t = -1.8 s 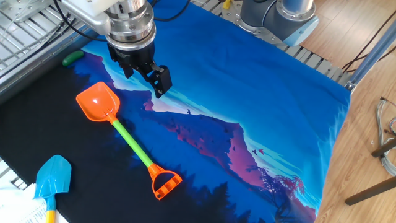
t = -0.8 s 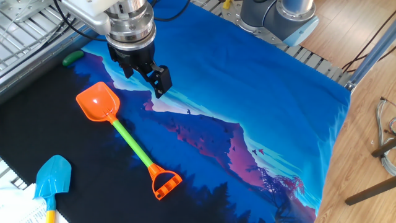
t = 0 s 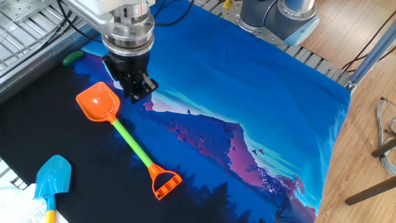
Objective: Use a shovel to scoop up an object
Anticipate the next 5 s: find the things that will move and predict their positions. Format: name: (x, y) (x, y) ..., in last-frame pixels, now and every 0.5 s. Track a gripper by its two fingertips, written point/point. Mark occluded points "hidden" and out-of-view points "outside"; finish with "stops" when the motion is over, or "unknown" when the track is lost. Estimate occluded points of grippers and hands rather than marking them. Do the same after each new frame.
gripper: (134, 100)/(130, 96) (141, 99)/(141, 99) (146, 99)/(146, 98) (148, 97)/(147, 96) (148, 96)/(148, 96) (149, 95)/(148, 95) (149, 93)/(148, 93) (145, 85)/(144, 85) (131, 89)/(130, 89) (133, 103)/(123, 105) (143, 106)/(114, 117)

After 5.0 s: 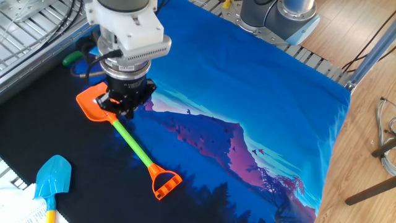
gripper: (143, 106)/(113, 118) (147, 109)/(113, 124) (148, 113)/(116, 128) (149, 117)/(118, 131) (151, 123)/(120, 136) (152, 126)/(120, 139) (155, 124)/(124, 137) (158, 123)/(128, 137) (157, 123)/(129, 138) (155, 135)/(127, 151) (153, 142)/(125, 158)

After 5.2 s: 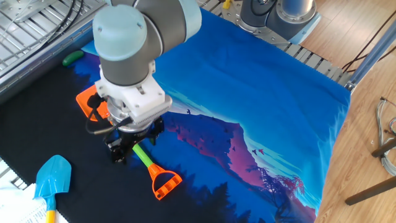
gripper: (152, 144)/(125, 160) (153, 146)/(127, 162) (155, 148)/(133, 162) (155, 152)/(135, 164) (154, 154)/(137, 164) (154, 155)/(139, 164) (154, 157)/(142, 163) (153, 157)/(144, 162) (153, 157)/(146, 160) (155, 156)/(149, 160) (155, 155)/(149, 159)

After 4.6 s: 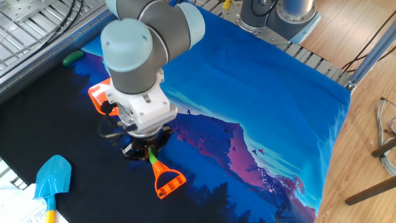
orange toy shovel with green shaft: (136, 135) (134, 135) (132, 134) (130, 132) (126, 127) (121, 120) (119, 116) (122, 116) (124, 115) (126, 115) (129, 114)
gripper: (155, 156)/(149, 160) (156, 155)/(149, 159) (154, 153)/(148, 157) (152, 150)/(146, 154) (147, 145)/(142, 149) (143, 139)/(137, 142) (140, 133)/(134, 137) (142, 131)/(136, 135) (144, 129)/(138, 132) stops

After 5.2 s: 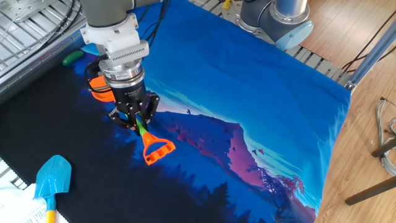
orange toy shovel with green shaft: (131, 114) (127, 109) (123, 105) (120, 100) (117, 95) (115, 91) (116, 88) (116, 86) (117, 85) stops
gripper: (146, 130)/(140, 133) (148, 126)/(142, 129) (148, 118)/(143, 121) (144, 112)/(139, 116) (140, 107)/(135, 111) (136, 102)/(131, 106) (135, 98)/(130, 102) (136, 97)/(130, 101) (135, 95)/(130, 98) stops

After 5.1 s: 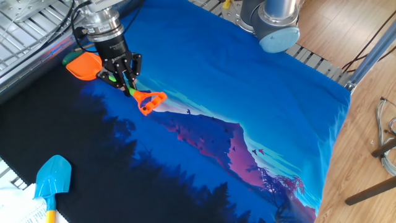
orange toy shovel with green shaft: (116, 82) (114, 79) (114, 79) (115, 78) (115, 76) (115, 74) (116, 73) (117, 76) (119, 78) stops
gripper: (135, 92)/(129, 95) (131, 89)/(126, 92) (132, 90)/(127, 92) (133, 88)/(128, 91) (133, 87)/(127, 89) (133, 85)/(127, 87) (133, 84)/(127, 87) (135, 85)/(130, 88) (136, 86)/(131, 89) stops

